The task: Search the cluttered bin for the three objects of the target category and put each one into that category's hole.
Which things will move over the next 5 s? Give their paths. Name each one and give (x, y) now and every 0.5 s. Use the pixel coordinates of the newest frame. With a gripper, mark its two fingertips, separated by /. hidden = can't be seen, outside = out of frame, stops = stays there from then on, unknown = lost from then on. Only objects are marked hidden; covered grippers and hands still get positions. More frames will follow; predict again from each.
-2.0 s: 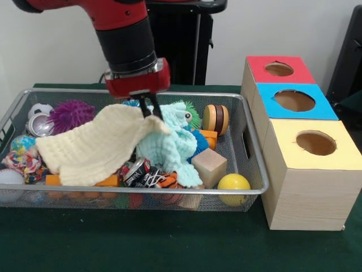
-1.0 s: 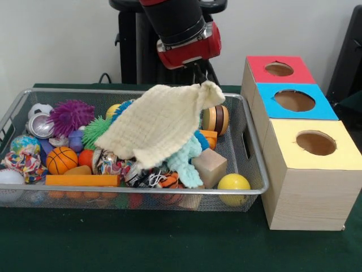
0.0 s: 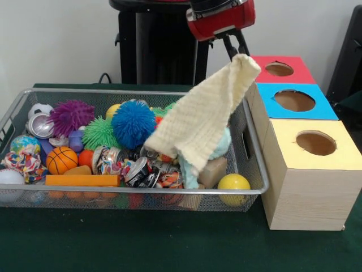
cream cloth: (205, 114) (219, 114) (212, 135) (210, 139) stops
gripper: (240, 66)/(240, 66) (247, 59)/(247, 59) (255, 58)/(233, 65) (227, 67)/(205, 72) (188, 82)/(166, 84) (173, 96)/(154, 98) (171, 104)/(153, 106) (122, 89)/(99, 89) (92, 70)/(67, 67) (97, 97)/(77, 96) (92, 118)/(76, 118)

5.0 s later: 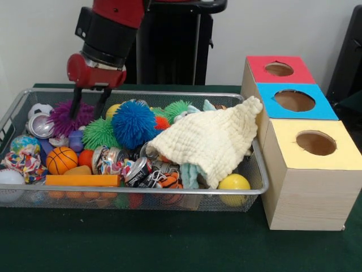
mint cloth: (199, 147) (199, 147) (199, 147) (199, 147) (201, 147) (203, 147) (207, 146) stops
blue spiky ball with eyes: (134, 124) (134, 124) (134, 124) (135, 125) (136, 126) (139, 129) (150, 134) (167, 125) (173, 122) (154, 119) (124, 121)
green spiky ball: (100, 134) (100, 134) (100, 134) (101, 134) (102, 134) (103, 136) (107, 141) (116, 141) (118, 141) (110, 144) (96, 150)
purple spiky ball: (71, 118) (71, 118) (70, 119) (72, 121) (72, 121) (71, 123) (67, 129) (69, 128) (70, 128) (66, 129) (55, 132)
long orange toy brick: (83, 185) (83, 185) (83, 184) (88, 182) (96, 179) (106, 176) (110, 177) (106, 180) stops
mini basketball: (62, 162) (62, 162) (63, 162) (70, 165) (83, 166) (101, 165) (118, 158) (100, 162) (96, 163) (91, 166) (76, 172)
globe ball: (25, 148) (26, 149) (29, 154) (37, 155) (45, 156) (49, 160) (54, 159) (38, 157) (34, 156) (31, 156) (19, 157)
crushed black can: (141, 173) (141, 173) (142, 173) (143, 173) (151, 173) (163, 174) (172, 174) stops
crumpled colourful wrapper: (24, 165) (24, 165) (26, 166) (33, 169) (44, 171) (58, 175) (65, 170) (50, 165) (47, 164) (44, 164) (34, 164)
yellow ball: (118, 116) (118, 116) (118, 116) (118, 116) (118, 116) (118, 116) (118, 116) (117, 116) (117, 116) (104, 114) (86, 111)
crushed red can: (41, 125) (40, 126) (38, 129) (36, 132) (35, 133) hidden (33, 133) (32, 133) (32, 133) (30, 133) (23, 130)
gripper: (92, 118)/(76, 118) (48, 126)/(27, 126) (32, 152)/(10, 152) (46, 163)/(24, 163) (56, 172)/(35, 172) (75, 177)/(54, 177) (121, 157)/(103, 158) (166, 136)/(148, 138) (179, 124)/(161, 125) (149, 123)/(131, 124) (109, 121)/(91, 122)

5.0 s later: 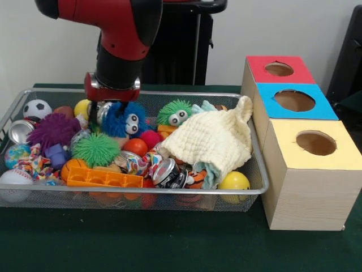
blue spiky ball with eyes: (124, 121) (114, 118) (98, 118) (92, 123) (96, 124) (113, 125) (127, 131) (136, 135) (141, 136) (144, 133) (156, 128)
green spiky ball: (96, 150) (96, 152) (97, 153) (97, 155) (100, 155) stops
purple spiky ball: (55, 132) (54, 132) (51, 133) (48, 138) (51, 139) (62, 135) (63, 134) (57, 135) stops
gripper: (109, 121)/(91, 122) (91, 117)/(72, 117) (73, 116)/(53, 115) (66, 128)/(45, 127) (72, 134)/(53, 133) (91, 128)/(73, 127) (105, 129)/(86, 130) (118, 142)/(97, 144) (137, 148)/(116, 150) (144, 133)/(124, 136) (156, 117)/(137, 120)

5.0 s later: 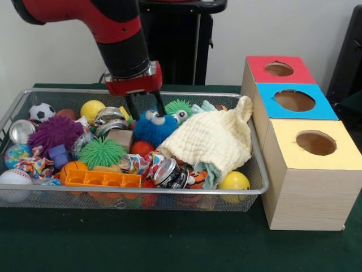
green spiky ball: (102, 154) (102, 154) (102, 154) (102, 154) (102, 154) (102, 154) (102, 154) (102, 154) (105, 155) (124, 153) (138, 145)
purple spiky ball: (57, 135) (57, 135) (57, 135) (57, 135) (57, 135) (57, 136) (52, 138) (48, 137) (47, 138) (55, 144) (74, 142)
mini basketball: (75, 175) (75, 175) (75, 175) (75, 175) (75, 175) (75, 176) (75, 176) (75, 176) (79, 177) (86, 188) (82, 186)
crushed black can: (170, 174) (170, 174) (170, 174) (170, 174) (170, 174) (170, 174) (170, 174) (170, 174) (171, 174) (176, 174) (179, 173)
crushed red can: (23, 132) (23, 132) (23, 132) (23, 132) (23, 132) (22, 133) (22, 130) (22, 133) (24, 137) (32, 136) (32, 135)
gripper: (159, 114)/(140, 117) (152, 95)/(133, 97) (109, 90)/(91, 91) (75, 97)/(57, 98) (63, 120)/(46, 121) (66, 142)/(48, 144) (61, 144)/(42, 144) (68, 146)/(49, 147) (76, 154)/(58, 156) (118, 158)/(98, 161) (152, 145)/(132, 150)

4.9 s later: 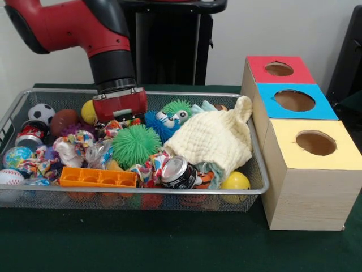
green spiky ball: (136, 146) (145, 142) (141, 139) stops
gripper: (144, 148)/(124, 152) (157, 143)/(138, 148) (149, 135)/(130, 139) (136, 104)/(117, 107) (125, 91)/(105, 94) (122, 93)/(102, 96) (109, 101)/(86, 104) (97, 114)/(71, 116) (91, 131)/(63, 131) (96, 142)/(71, 142) (92, 142)/(68, 142)

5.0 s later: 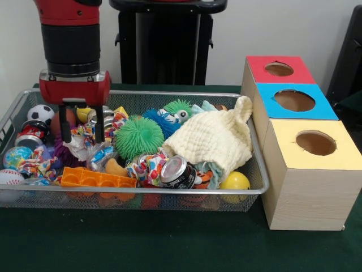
gripper: (93, 142)/(68, 143) (88, 141)/(64, 140) (90, 140)/(66, 140) (92, 140)/(68, 140) (102, 140)/(77, 140) (123, 140)/(99, 140) (118, 138)/(95, 137) (113, 137)/(89, 136) (106, 140)/(82, 139) (97, 148)/(74, 147) (100, 151)/(77, 150)

